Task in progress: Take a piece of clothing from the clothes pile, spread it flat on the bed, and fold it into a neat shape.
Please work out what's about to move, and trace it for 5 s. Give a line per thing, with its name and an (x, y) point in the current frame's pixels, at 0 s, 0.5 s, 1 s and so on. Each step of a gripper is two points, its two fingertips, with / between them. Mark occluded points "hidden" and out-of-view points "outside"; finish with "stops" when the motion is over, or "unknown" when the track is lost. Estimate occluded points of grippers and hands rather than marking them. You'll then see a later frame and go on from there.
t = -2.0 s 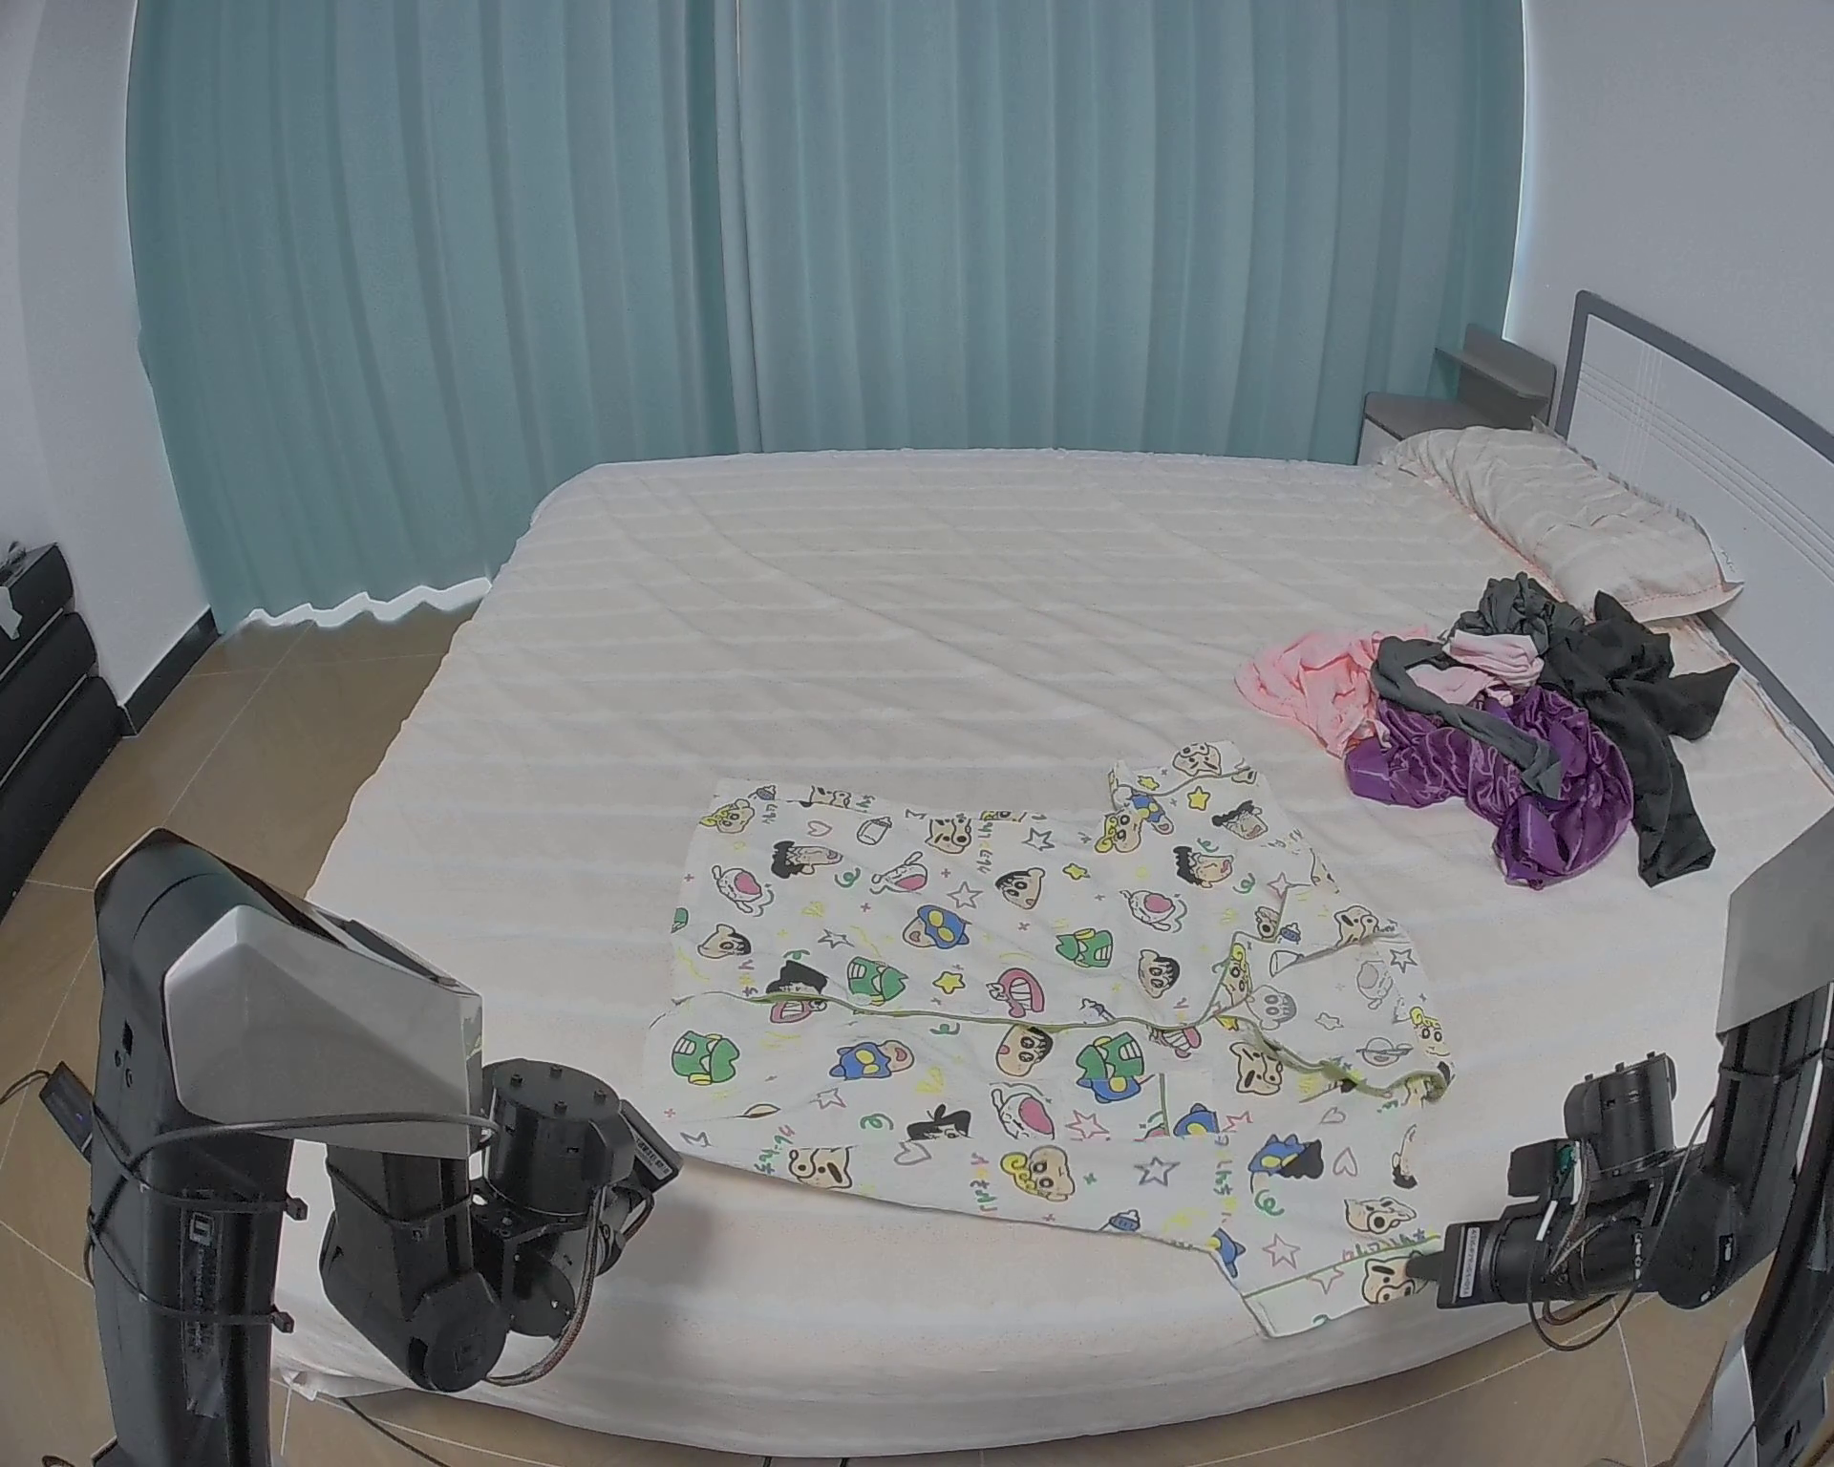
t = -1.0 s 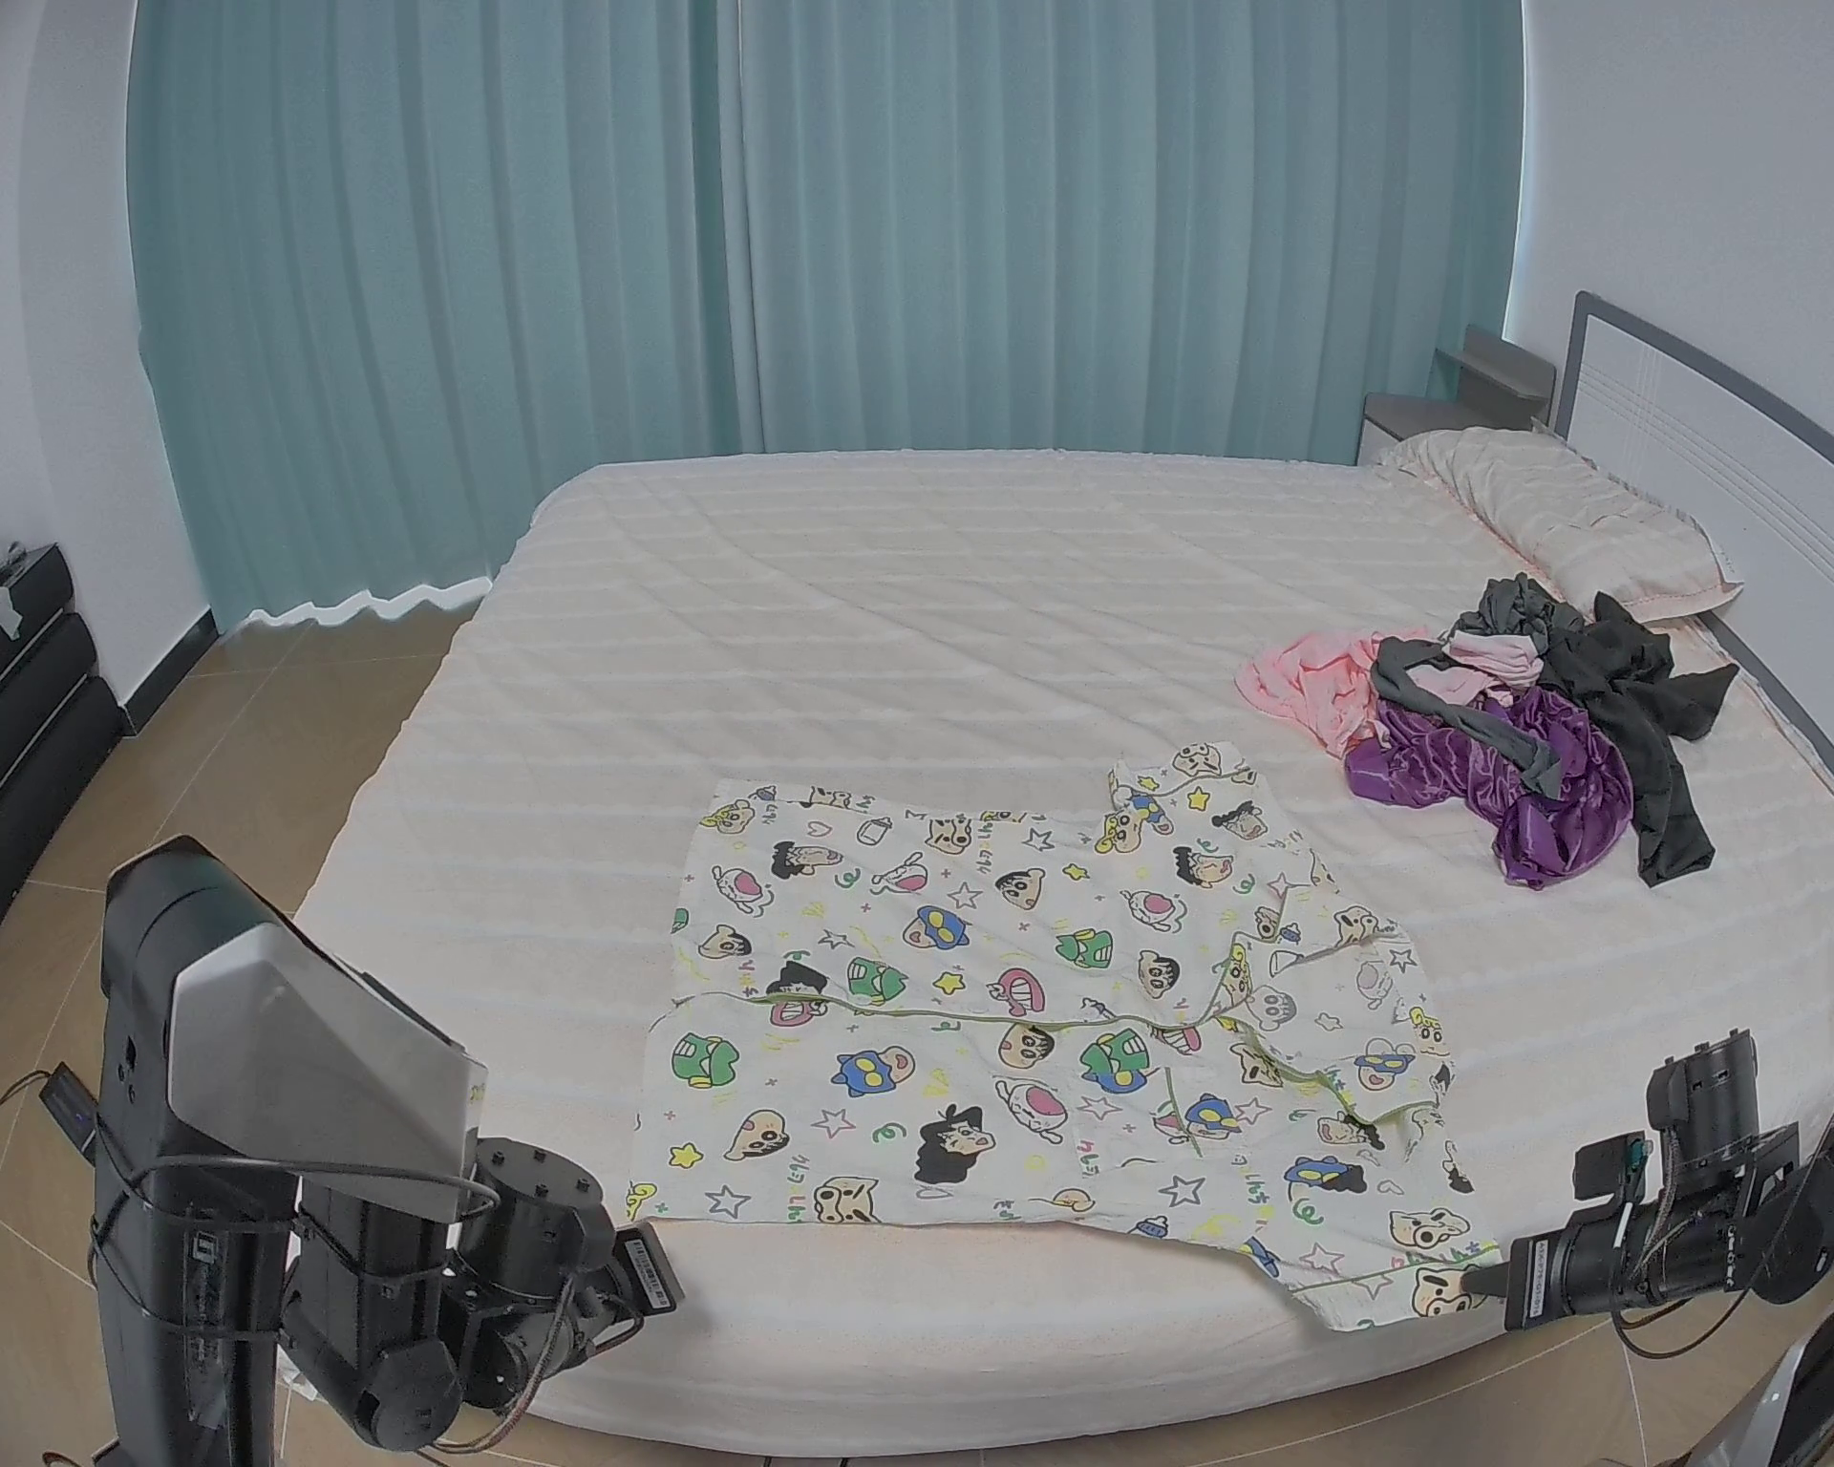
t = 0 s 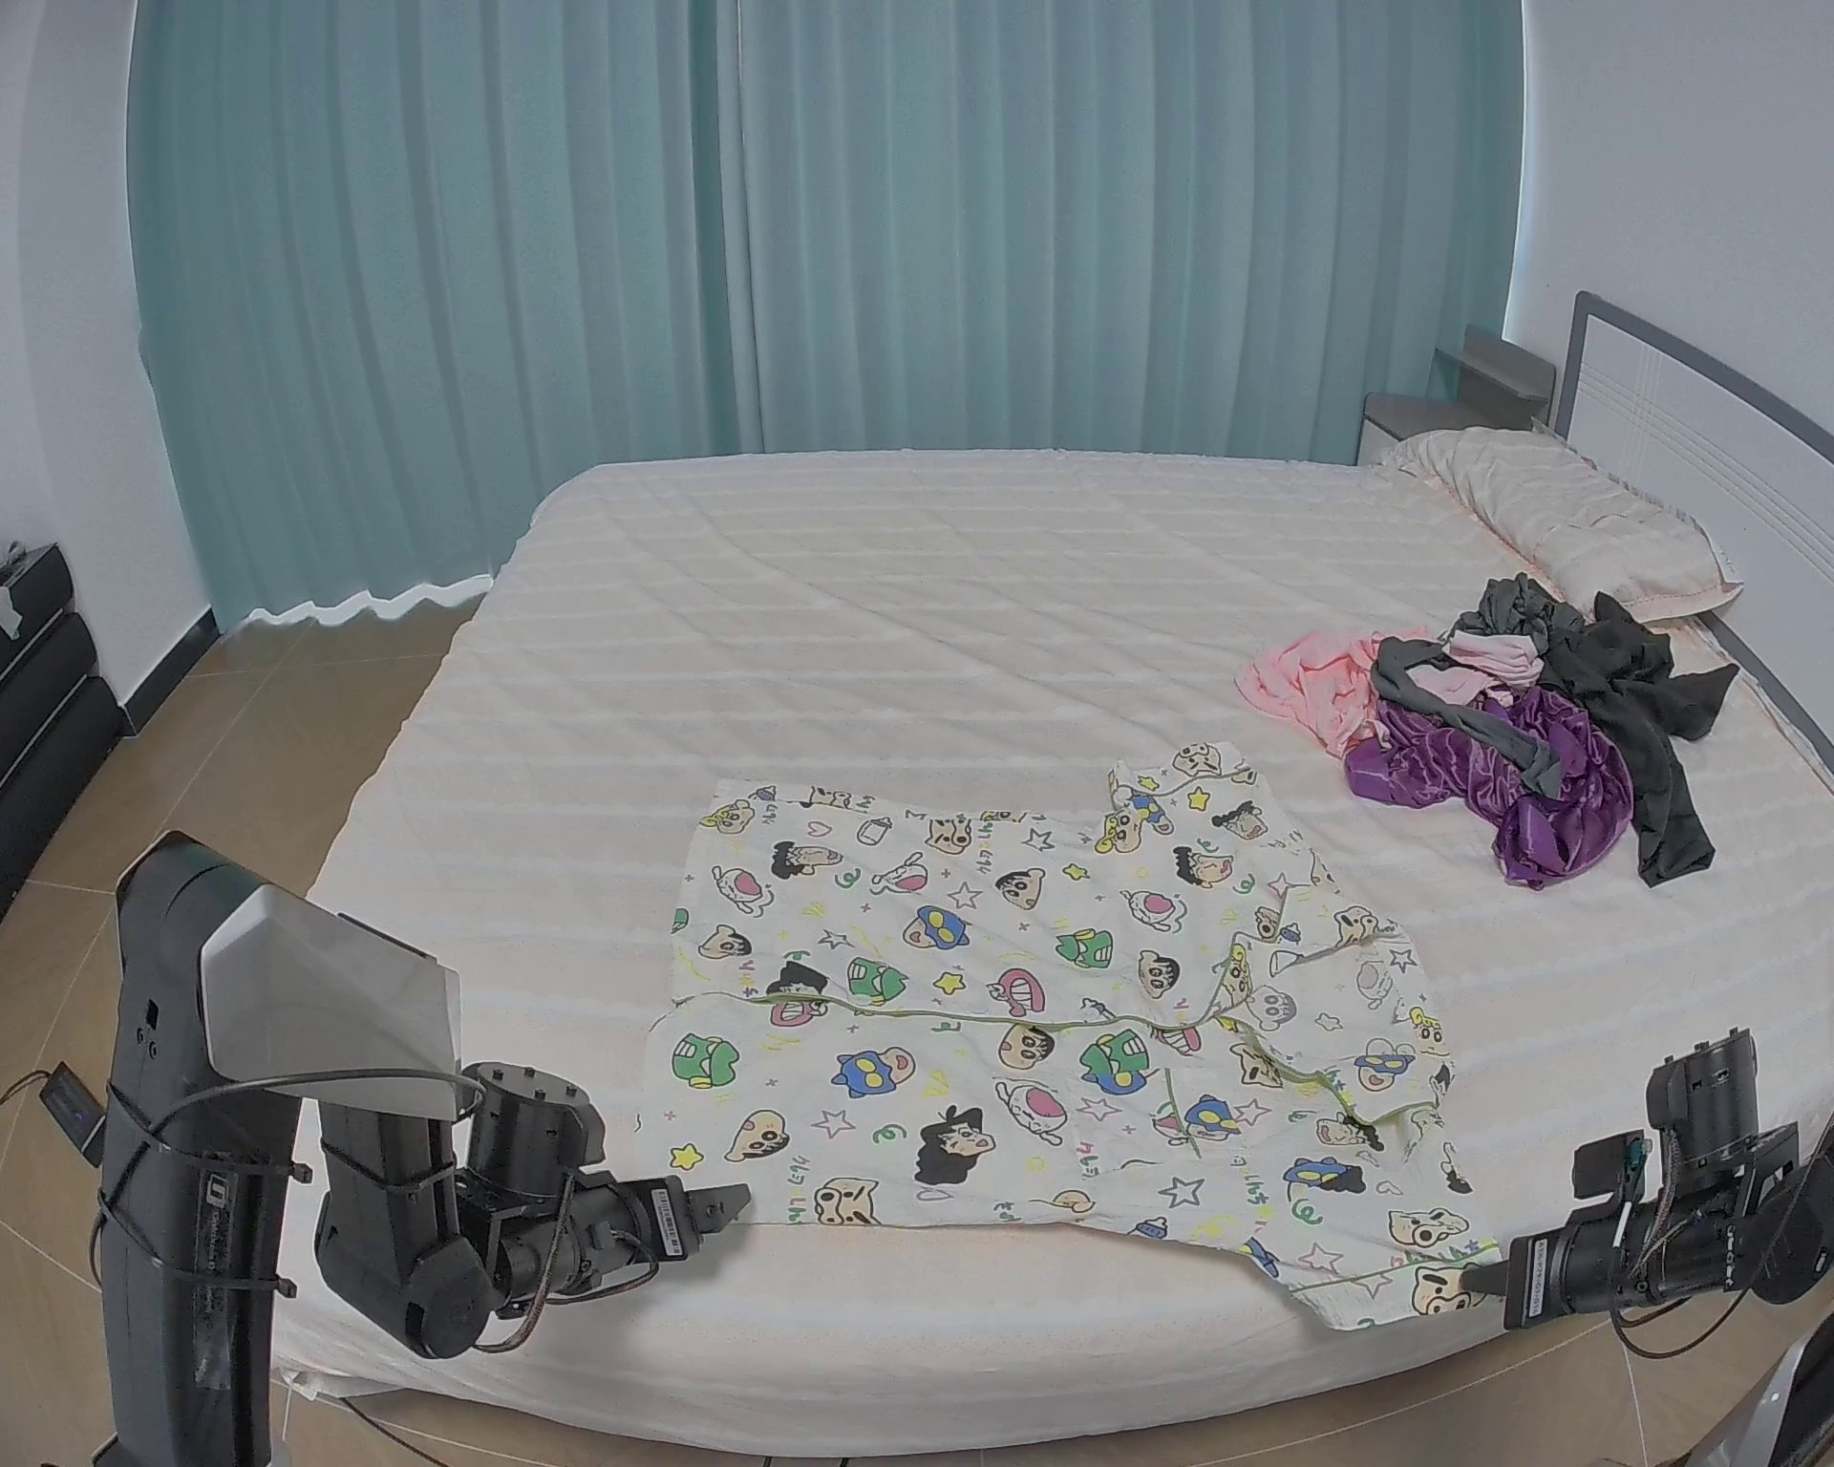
white cartoon-print pajama shirt: (1063, 1023) (1062, 1025) (1056, 1039) (1048, 1074) (1043, 1101) (1037, 1111) (1032, 1092) (1032, 1068) (1032, 1043) stops
robot's left gripper: (625, 1203)/(741, 1192) (676, 1197)/(682, 1197) (639, 1209)/(644, 1209) (611, 1267)/(617, 1266) (596, 1329)/(602, 1329) (605, 1289)/(611, 1289) (622, 1243)/(628, 1242) (652, 1142)/(657, 1139) (657, 1098)/(662, 1094) (663, 1079)/(667, 1075) (659, 1065)/(664, 1061)
robot's right gripper: (1467, 1278)/(1471, 1277) (1466, 1281)/(1470, 1280) (1471, 1311)/(1475, 1309) (1480, 1344)/(1484, 1342) (1492, 1380)/(1496, 1377) (1496, 1335)/(1500, 1333) (1487, 1249)/(1491, 1248) (1448, 1163)/(1452, 1163) (1423, 1069)/(1427, 1070) (1410, 1029)/(1414, 1030) (1389, 1006)/(1393, 1008)

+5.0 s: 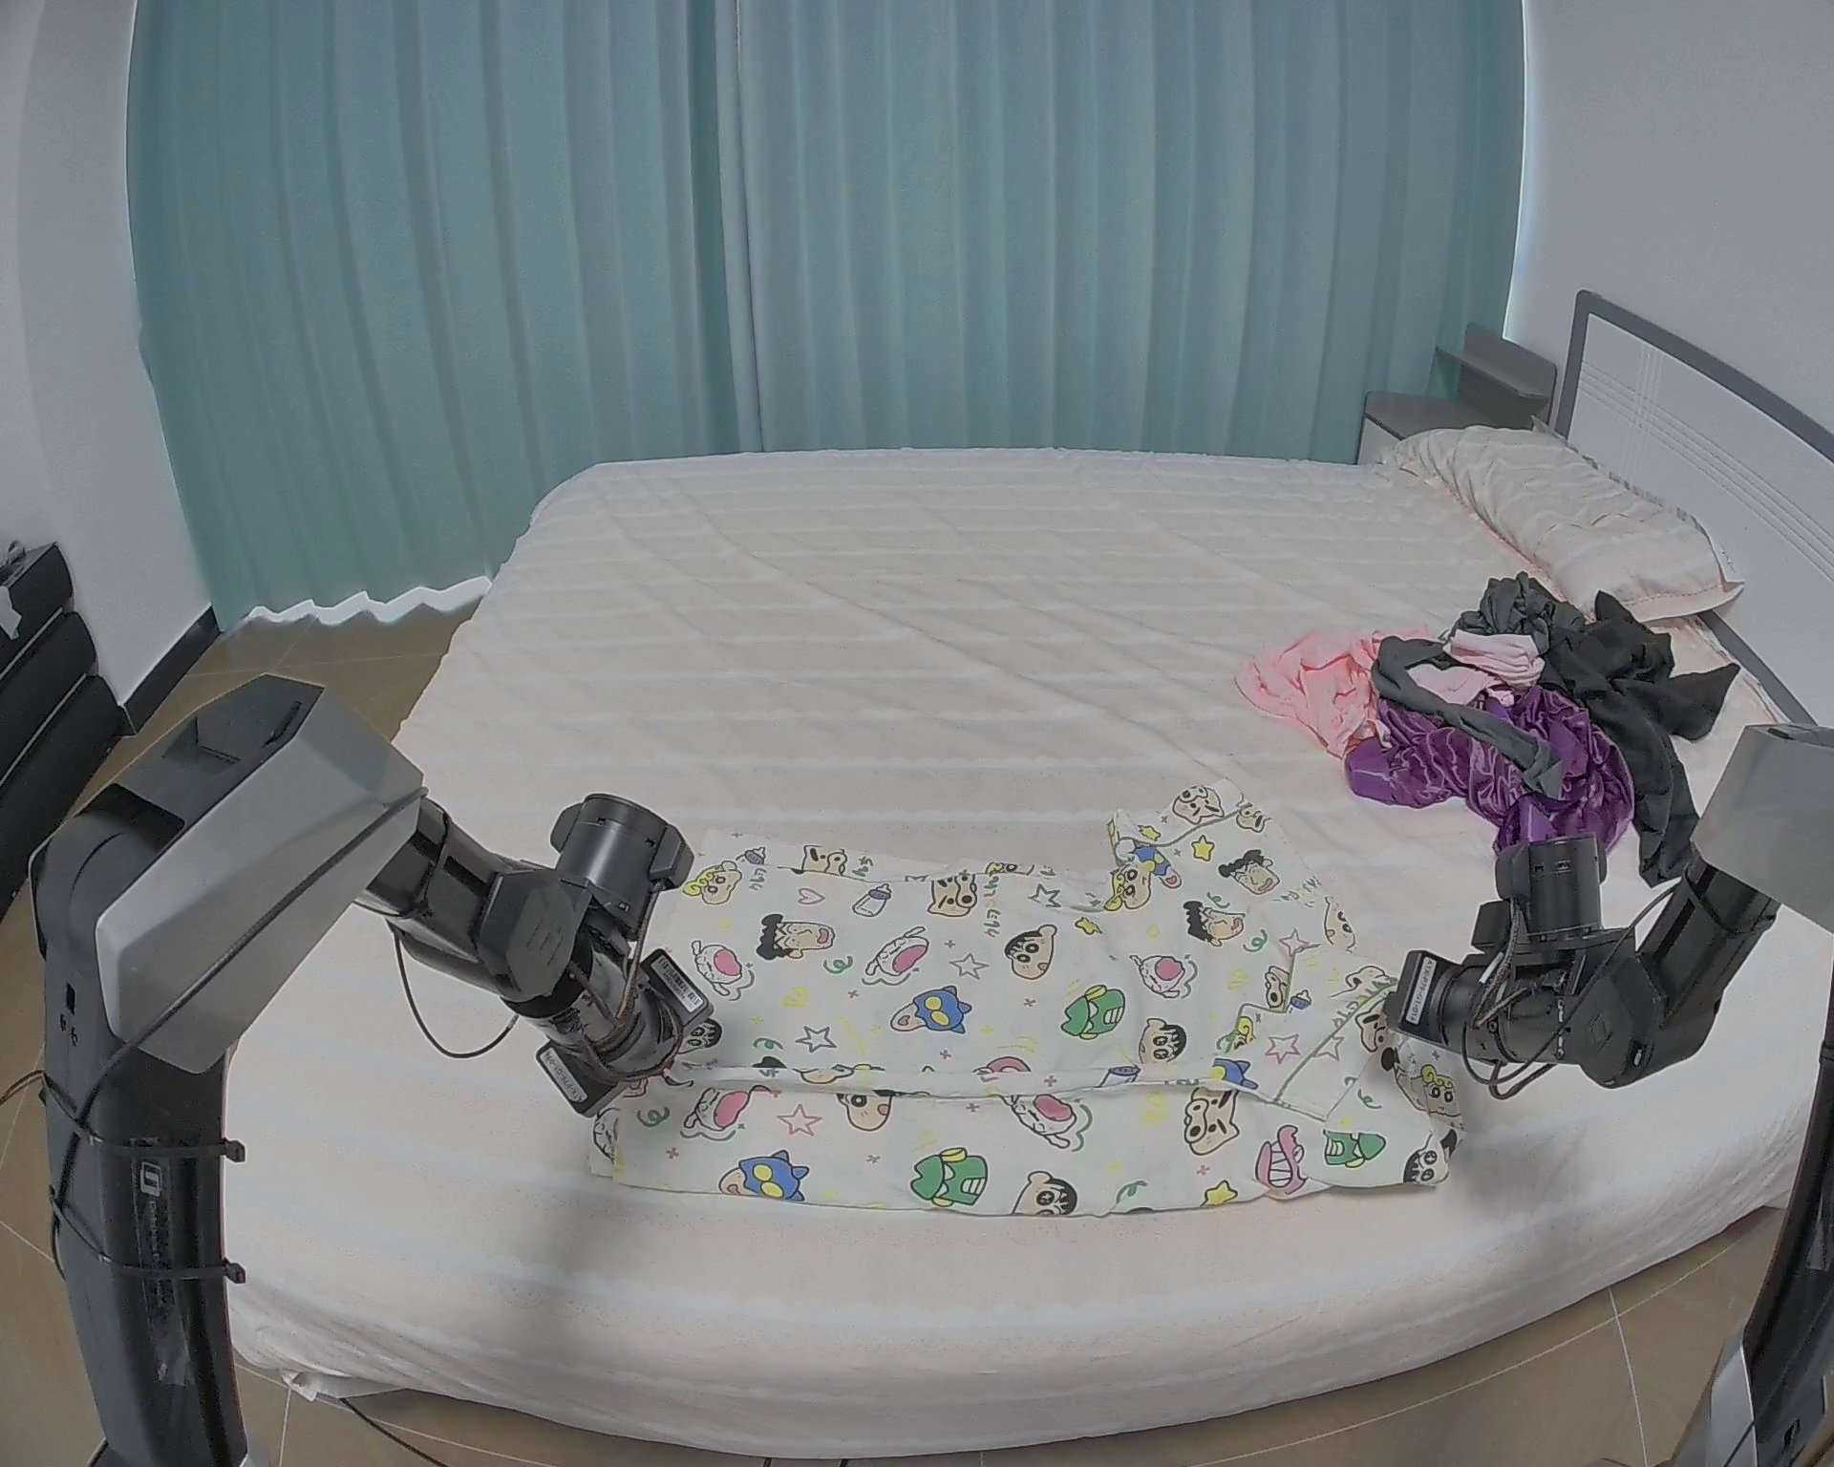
robot's left gripper: (659, 1065)/(664, 1061) (626, 1087)/(708, 1012) (595, 1145)/(676, 1040) (587, 1163)/(661, 1046) stops
robot's right gripper: (1389, 1006)/(1393, 1008) (1346, 989)/(1424, 1030) (1348, 956)/(1413, 1053) (1332, 997)/(1404, 1080) (1329, 994)/(1389, 1063) (1378, 1036)/(1381, 1039) (1396, 1035)/(1399, 1038) (1400, 1012)/(1404, 1015) (1405, 1077)/(1409, 1080) (1374, 1139)/(1430, 1166) (1289, 1110)/(1411, 1163)

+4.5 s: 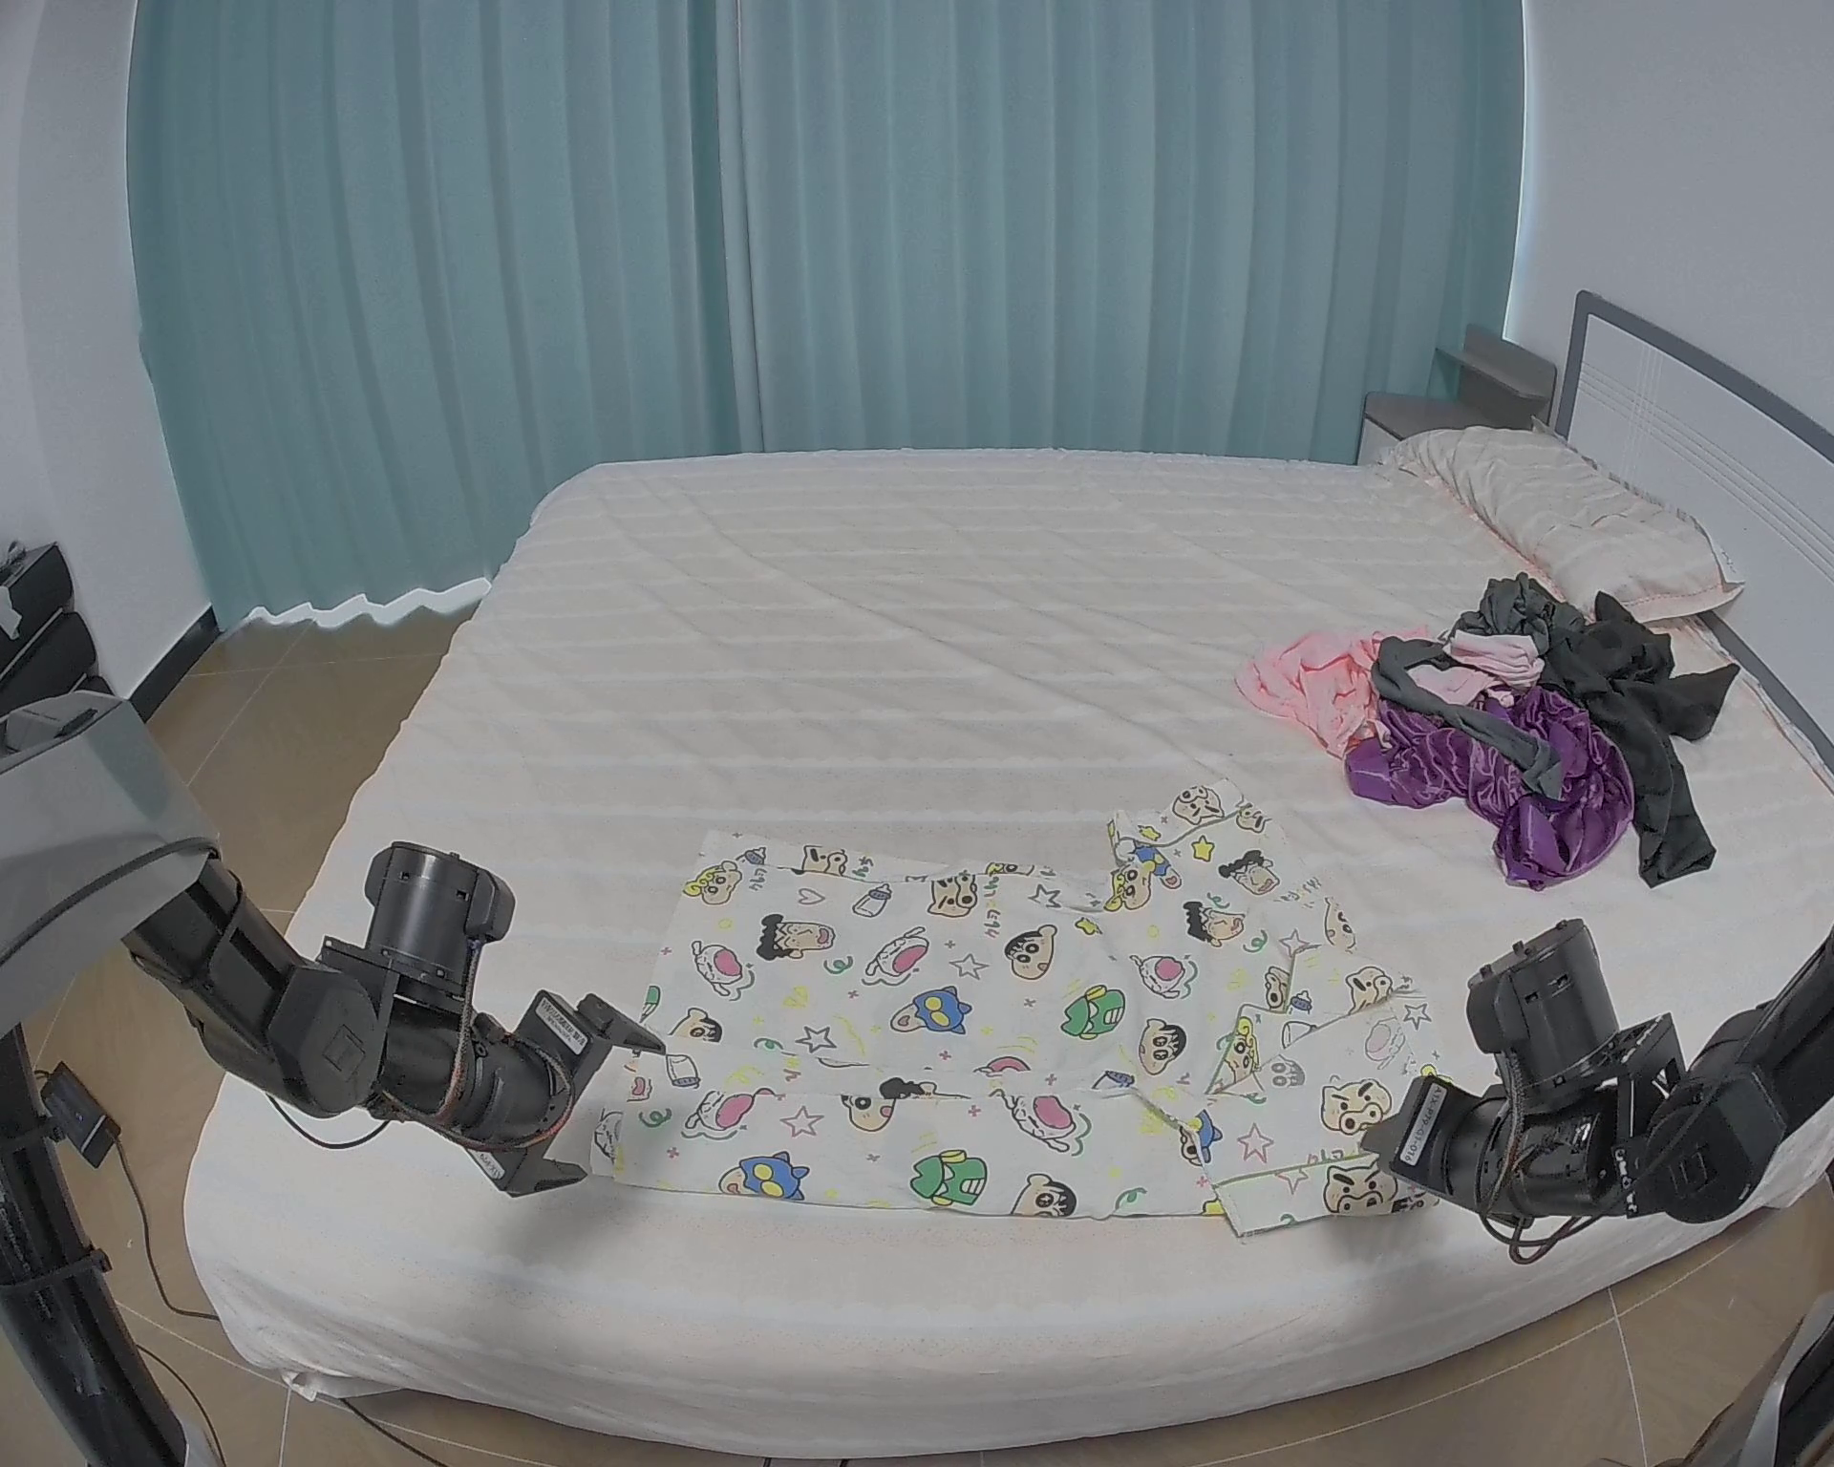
white cartoon-print pajama shirt: (1032, 1031) (1032, 1031) (1032, 1031) (1032, 1030) (1032, 1029) (1032, 1035) (1033, 1070) (1035, 1092) stops
robot's left gripper: (585, 1167)/(659, 1051) (584, 1169)/(659, 1052) (588, 1153)/(658, 1036) (587, 1162)/(657, 1046) (587, 1163)/(657, 1046) (587, 1163)/(657, 1046) (586, 1159)/(656, 1043) (575, 1156)/(683, 1102) (607, 1155)/(717, 1143) (608, 1162)/(719, 1161) (642, 1178)/(648, 1178)
robot's right gripper: (1374, 1139)/(1430, 1166) (1289, 1110)/(1411, 1163) (1088, 1089)/(1216, 1137) (1043, 1090)/(1167, 1130) (1052, 1033)/(1170, 1080) (1102, 1045)/(1222, 1097) (1257, 1075)/(1362, 1132) (1290, 1100)/(1389, 1156) (1290, 1116)/(1389, 1170) stops

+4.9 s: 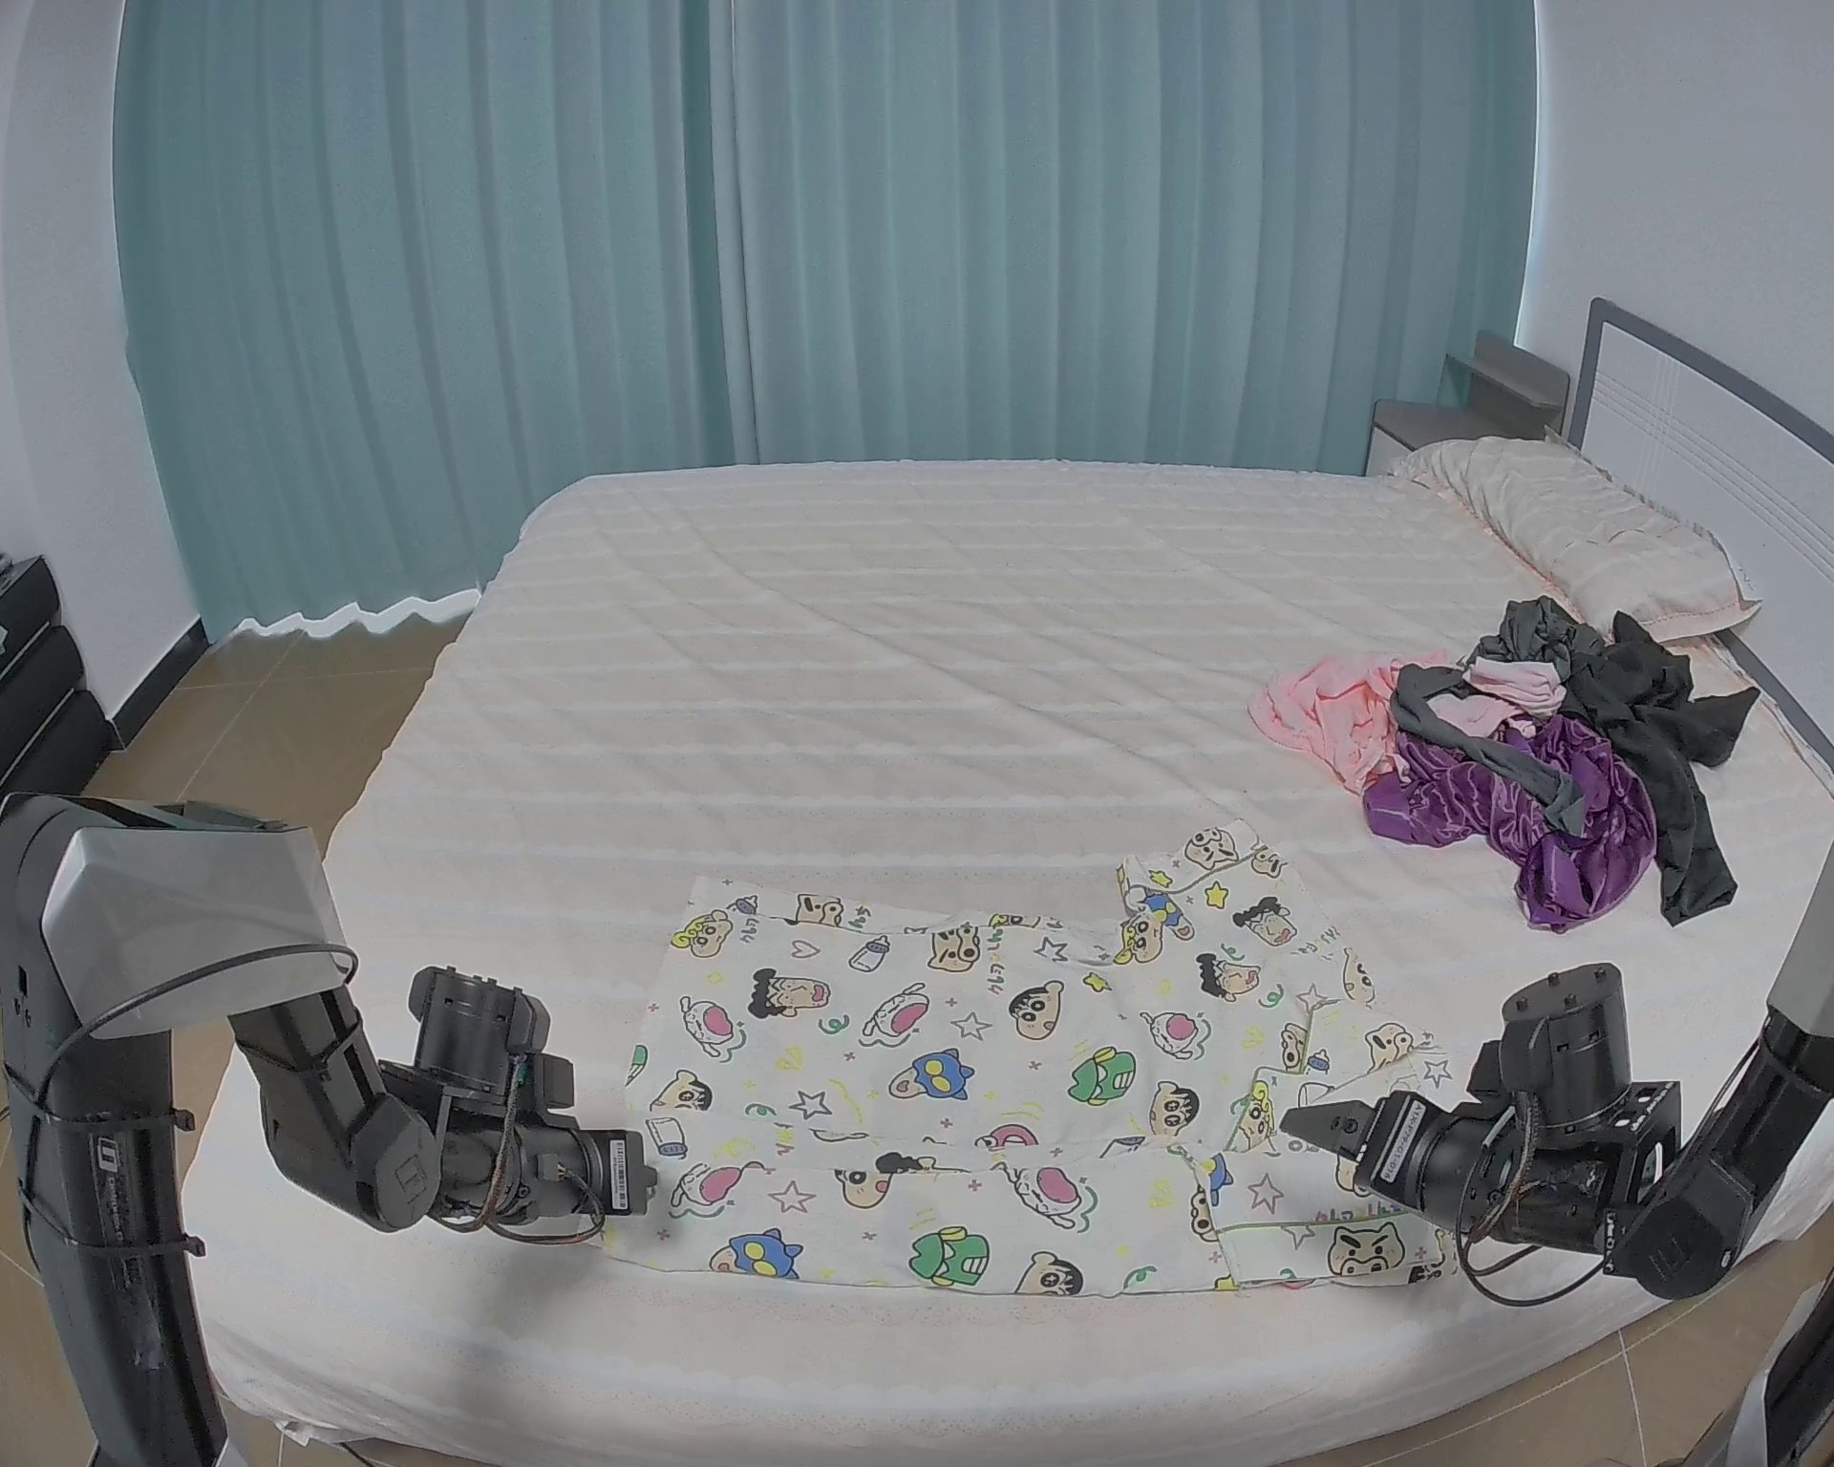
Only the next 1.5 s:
robot's left gripper: (646, 1174)/(652, 1174) (617, 1204)/(623, 1204) (610, 1214)/(616, 1214) (630, 1186)/(636, 1185)
robot's right gripper: (1290, 1120)/(1389, 1173) (1301, 1119)/(1399, 1173) (1349, 1125)/(1446, 1147) (1335, 1171)/(1417, 1168)

